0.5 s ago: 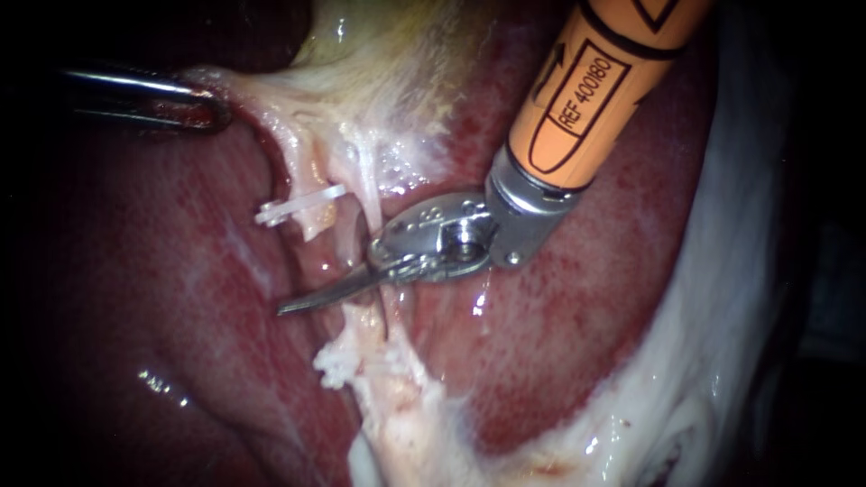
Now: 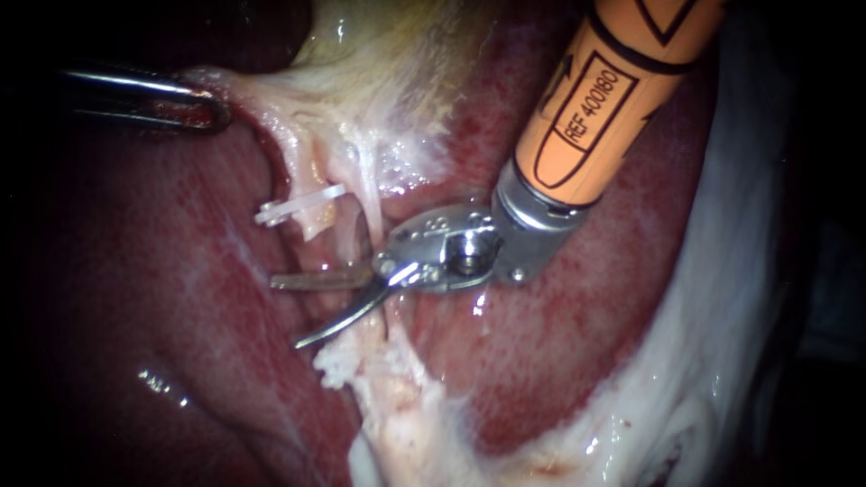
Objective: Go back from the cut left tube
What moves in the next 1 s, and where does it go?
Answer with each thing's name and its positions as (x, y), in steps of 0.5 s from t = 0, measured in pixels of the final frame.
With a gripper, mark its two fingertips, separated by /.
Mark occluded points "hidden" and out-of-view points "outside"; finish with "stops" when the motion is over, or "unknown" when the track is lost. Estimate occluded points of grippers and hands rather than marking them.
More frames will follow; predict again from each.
right gripper (curved scissors): (272, 281)/(296, 345) (366, 261)/(376, 337) (481, 242)/(481, 325)

